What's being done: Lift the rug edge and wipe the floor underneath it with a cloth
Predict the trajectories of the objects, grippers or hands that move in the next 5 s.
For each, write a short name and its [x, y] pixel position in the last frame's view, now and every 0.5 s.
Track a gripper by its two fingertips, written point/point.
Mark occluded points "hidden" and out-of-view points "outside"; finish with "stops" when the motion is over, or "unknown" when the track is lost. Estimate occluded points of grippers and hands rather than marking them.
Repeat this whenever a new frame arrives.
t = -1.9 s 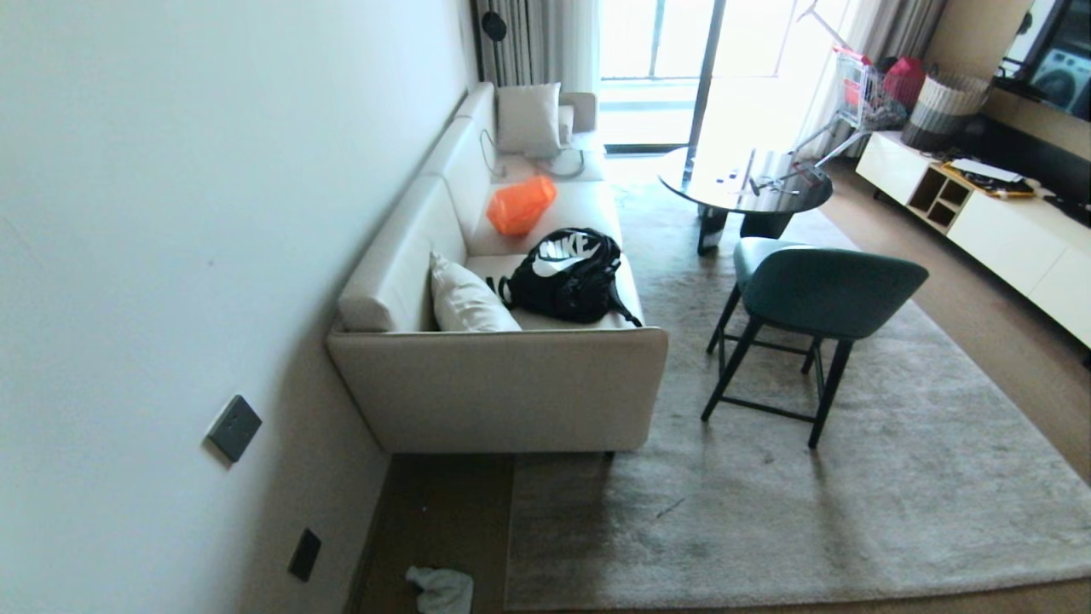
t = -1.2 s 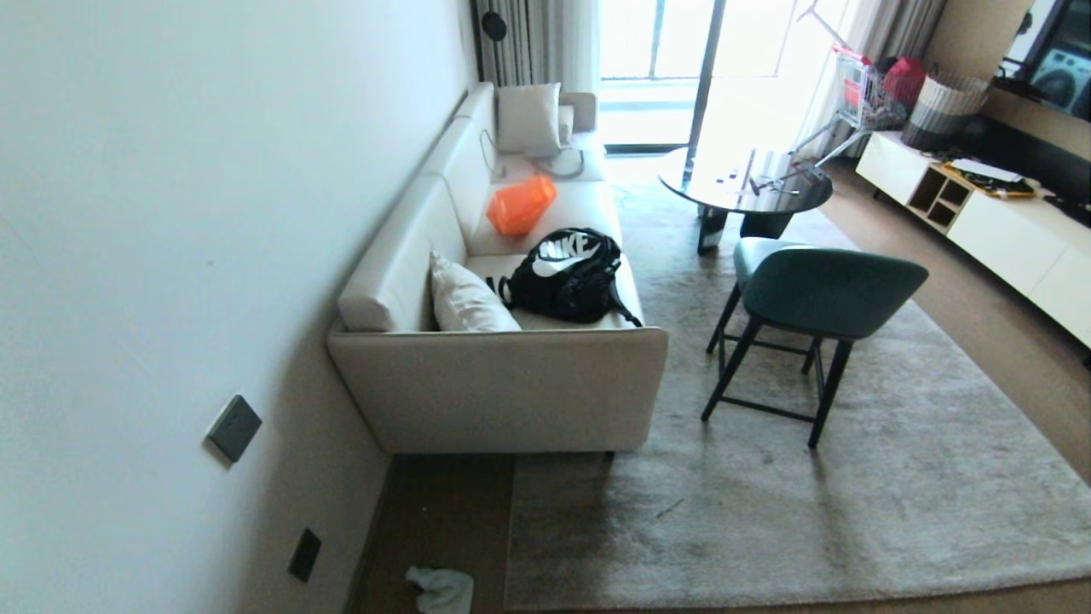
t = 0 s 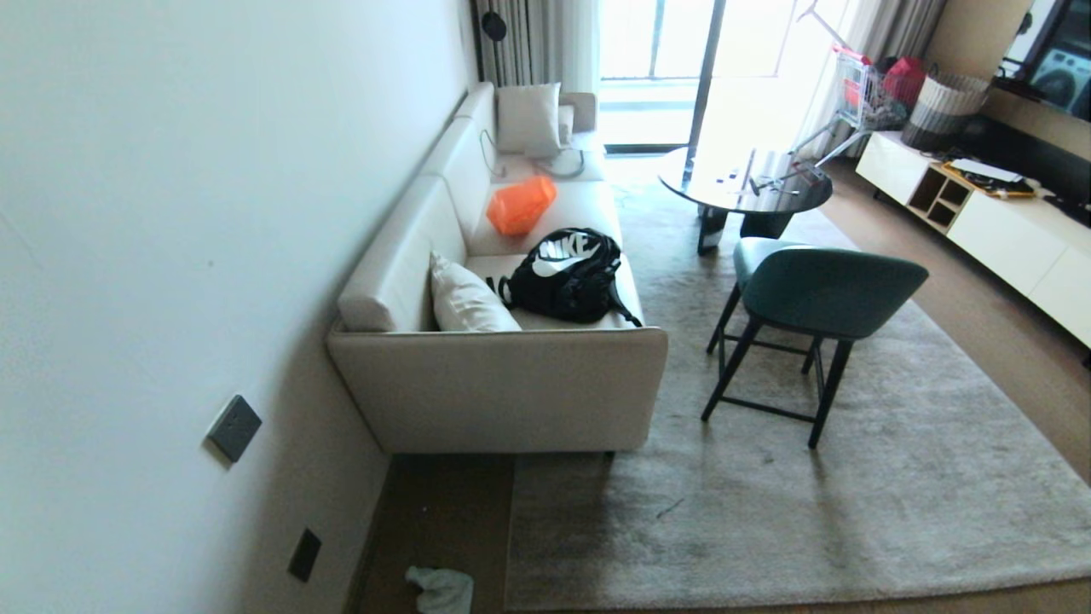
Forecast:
light grey cloth: [443, 592] [443, 592] [443, 592] [443, 592] [443, 592] [443, 592] [441, 589] [439, 584] [437, 579] [435, 575] [430, 566]

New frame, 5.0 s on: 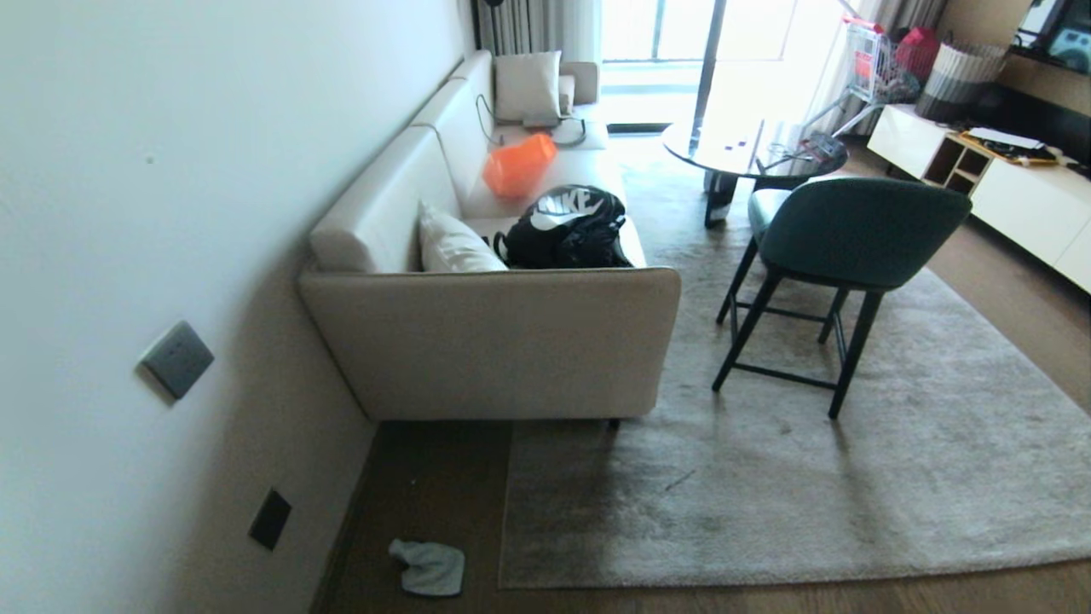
light grey cloth: [430, 566] [422, 555] [415, 542] [412, 532] [410, 529] [409, 529] [409, 529] [409, 528] [408, 523] [405, 501] [403, 477]

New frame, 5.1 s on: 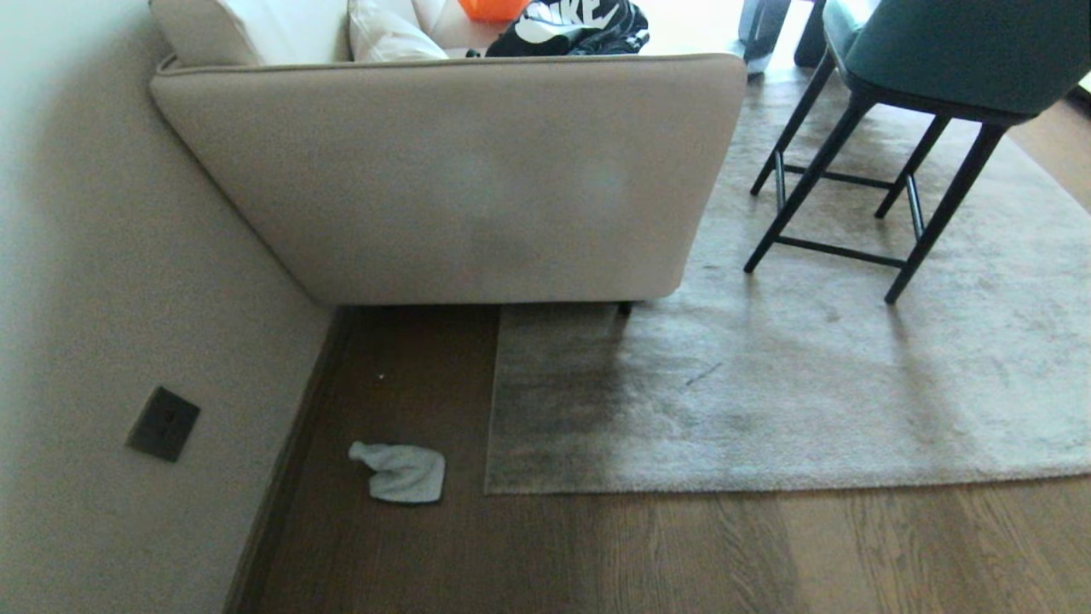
light grey cloth: [402, 471] [396, 448] [390, 426] [380, 405] [368, 384] [355, 364] [338, 343] [315, 323] [286, 305] [262, 293] [262, 293]

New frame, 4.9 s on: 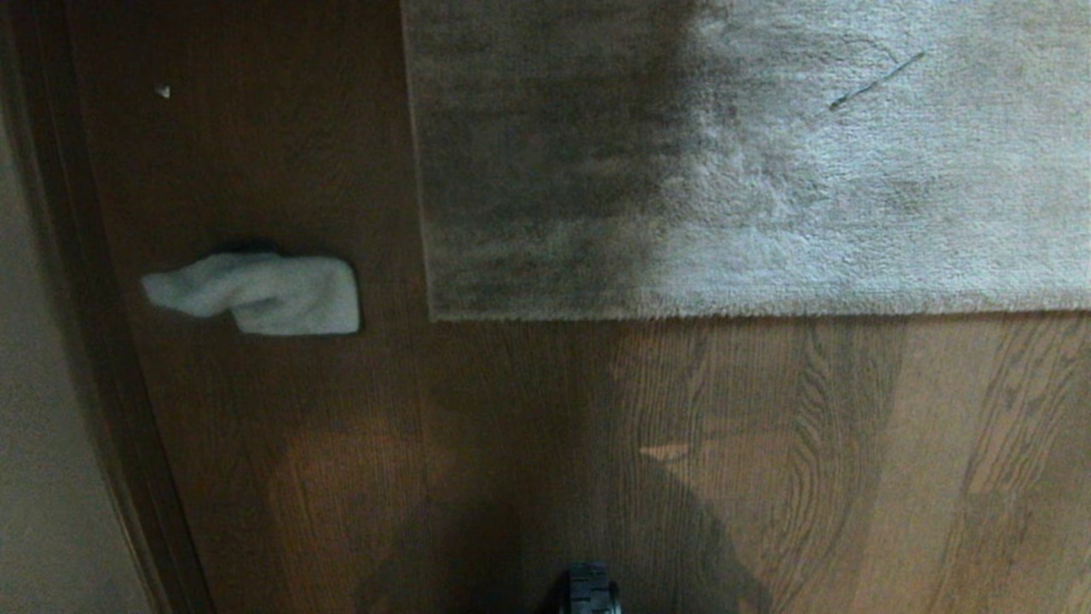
robot's left gripper: outside outside outside outside outside outside [133, 523]/[136, 524] [201, 493]/[204, 494] [194, 499]/[247, 506] [199, 484]/[281, 494] [218, 389]/[308, 403]

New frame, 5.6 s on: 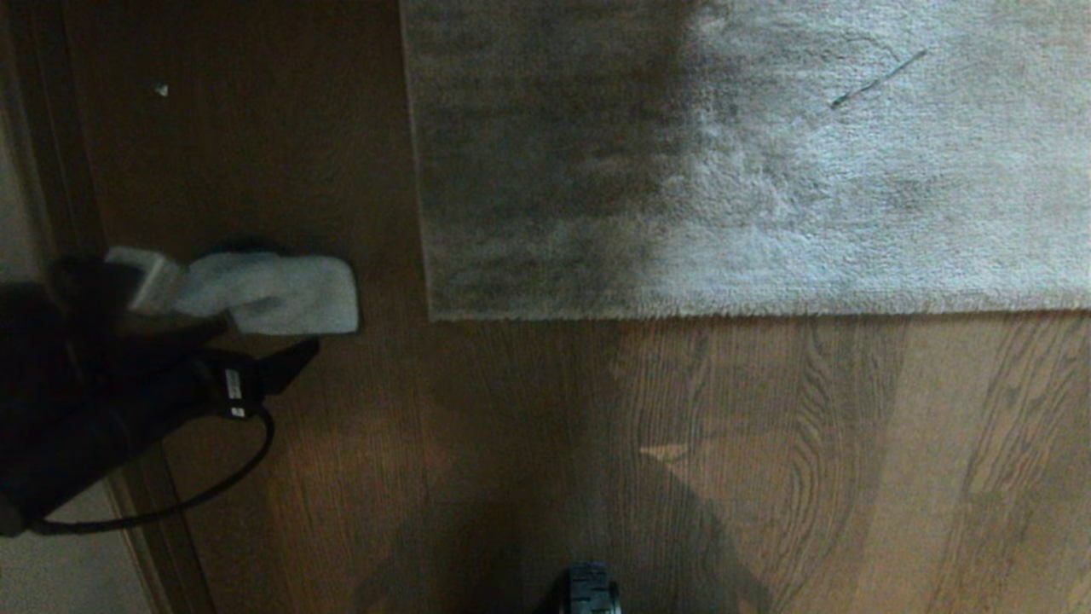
light grey cloth: [262, 293] [262, 293] [262, 293] [267, 294] [272, 295] [279, 297] [292, 300] [307, 301] [303, 295] [287, 322] [267, 361]
robot's left gripper: [225, 332]/[318, 344] [199, 284]/[296, 294] [183, 265]/[280, 272] [210, 268]/[300, 276] [256, 286]/[338, 296] [265, 290]/[346, 300] [278, 298]/[330, 305] [297, 295]/[302, 296] [288, 291]/[293, 292] [265, 293]/[271, 294] [239, 333]/[245, 334]

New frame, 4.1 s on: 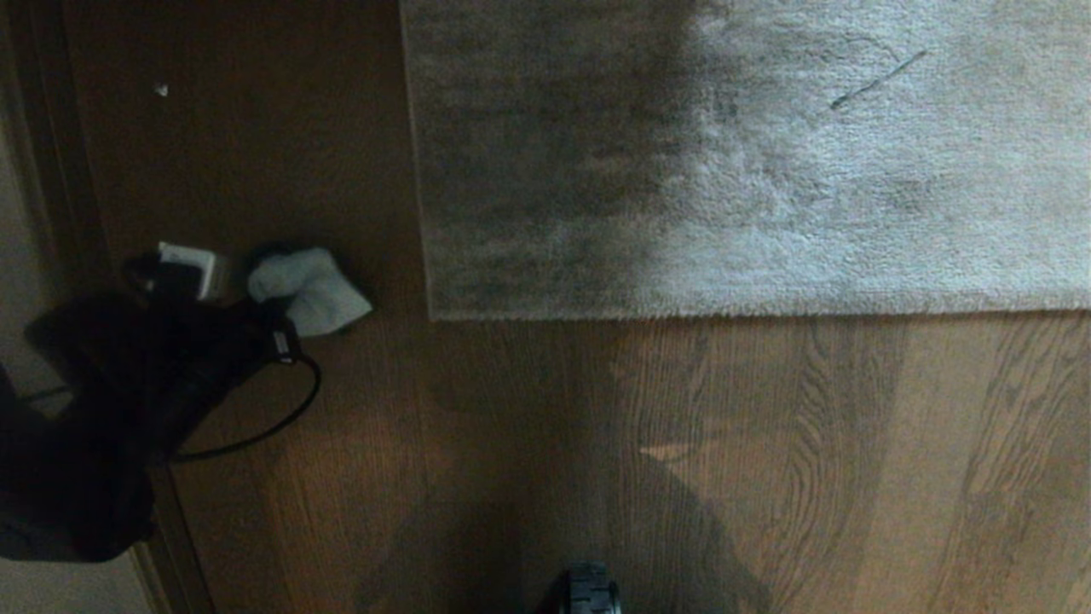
light grey cloth: [302, 293] [282, 332] [262, 371] [244, 416] [237, 484] [214, 541] [180, 589] [147, 609] [114, 609] [105, 609] [104, 609]
robot's left gripper: [283, 291]/[289, 292] [258, 298]/[264, 298] [232, 348]/[238, 349] [219, 415]/[225, 416] [215, 469]/[222, 471] [187, 571]/[194, 573] outside outside outside stops

